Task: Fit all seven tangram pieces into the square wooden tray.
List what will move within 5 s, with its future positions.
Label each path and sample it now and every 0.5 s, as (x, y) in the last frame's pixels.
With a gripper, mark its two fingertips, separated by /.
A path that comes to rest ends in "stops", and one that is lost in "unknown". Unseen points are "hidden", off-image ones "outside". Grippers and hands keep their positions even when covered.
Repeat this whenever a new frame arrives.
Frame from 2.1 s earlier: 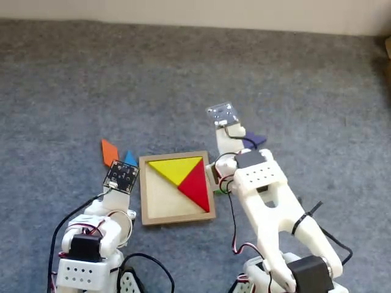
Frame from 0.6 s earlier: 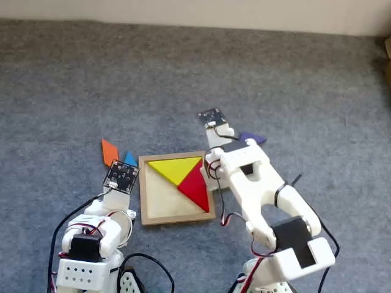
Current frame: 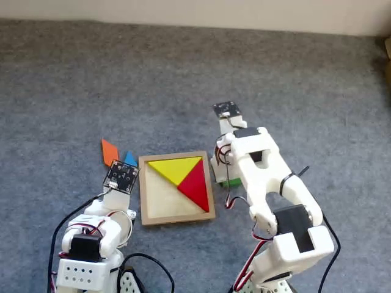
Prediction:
green square piece: (230, 178) hidden hidden hidden hidden hidden hidden hidden (176, 198) stops
right gripper: (221, 179)/(241, 175) (222, 183)/(243, 177) (204, 192)/(223, 183) (186, 201)/(203, 190) (171, 208)/(187, 195) (170, 208)/(186, 194) (169, 206)/(186, 191) (172, 204)/(193, 189) (201, 192)/(225, 181) (242, 172)/(267, 170) (239, 154)/(262, 161)

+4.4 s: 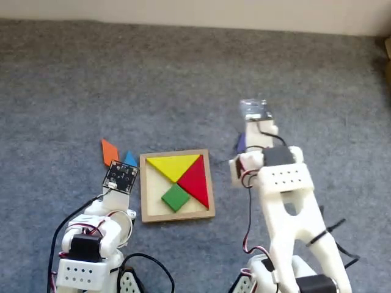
purple triangle piece: (249, 142) hidden hidden hidden (249, 142) (249, 142) (249, 142) (249, 146) (245, 145) (227, 152) (224, 172)
right gripper: (243, 175)/(268, 172) (240, 157)/(263, 163) (237, 139)/(258, 154) (238, 133)/(259, 150) (238, 127)/(260, 146) (238, 129)/(259, 147) (239, 131)/(258, 147) (238, 134)/(256, 149) (231, 137)/(252, 144) (212, 150)/(235, 147) (207, 171)/(230, 164)

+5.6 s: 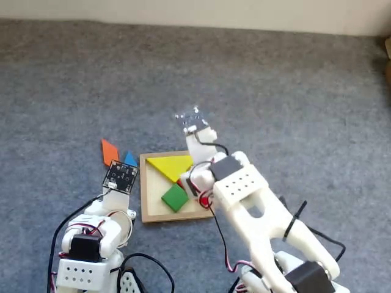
left gripper: (117, 206)/(122, 207) (117, 206)/(122, 207) (79, 212)/(84, 211) (64, 215)/(69, 214) stops
right gripper: (197, 194)/(219, 185) (195, 198)/(217, 188) (179, 205)/(197, 191) (155, 215)/(171, 199) (148, 215)/(163, 199) (147, 215)/(164, 198) (147, 215)/(165, 197) (185, 206)/(207, 190) (228, 191)/(248, 184) (246, 184)/(265, 186) (253, 188)/(271, 194)

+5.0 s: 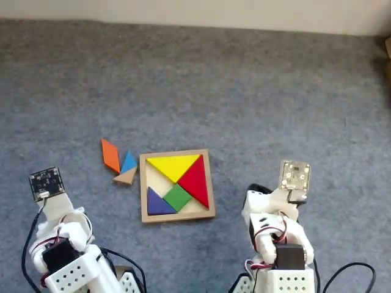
small blue triangle piece: (128, 163) (128, 163) (128, 163) (128, 163) (128, 163) (128, 163) (125, 165) (123, 169) (120, 176) (119, 183) (119, 184)
small tan triangle piece: (127, 177) (127, 177) (127, 177) (127, 177) (127, 177) (127, 177) (127, 177) (127, 181) (125, 187) (124, 196) (124, 197)
left gripper: (63, 214)/(68, 213) (68, 182)/(73, 183) (79, 176)/(87, 177) (90, 169)/(102, 172) (104, 159)/(124, 164) (112, 155)/(134, 161) (113, 159)/(135, 166) (114, 163)/(133, 172) (112, 170)/(133, 180) (111, 176)/(133, 190) (114, 178)/(129, 189)
right gripper: (253, 188)/(271, 194) (255, 200)/(273, 206) (256, 201)/(274, 207) stops

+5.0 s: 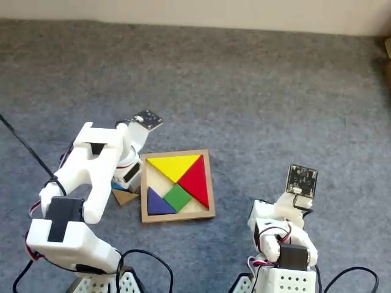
small blue triangle piece: (119, 184) (129, 181) (139, 178) (155, 183) (159, 181) (166, 185) stops
left gripper: (114, 178)/(129, 189) (123, 175)/(138, 185) (132, 173)/(148, 180) (149, 178)/(166, 181) (152, 178)/(169, 179) (153, 179)/(178, 179) (148, 178)/(174, 178) (144, 177)/(170, 177) (140, 176)/(166, 176) (111, 165)/(138, 164) (83, 154)/(109, 152)

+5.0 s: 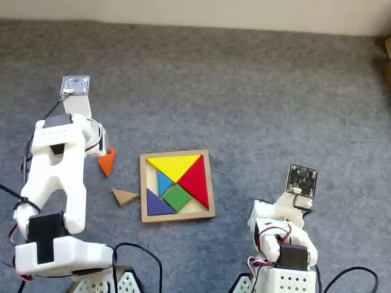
orange parallelogram piece: (107, 157) (106, 158) (107, 159) (119, 162) (138, 168) (154, 173) (160, 175) (161, 174) (158, 176) (154, 177) (153, 178)
left gripper: (83, 154)/(109, 152) (92, 163)/(116, 163) (97, 159)/(117, 163) (110, 162)/(129, 165) (130, 167)/(148, 170) (146, 171)/(163, 174) (151, 169)/(170, 171) (150, 161)/(169, 159) (149, 162)/(170, 160) (140, 164)/(162, 162) (136, 169)/(158, 166)

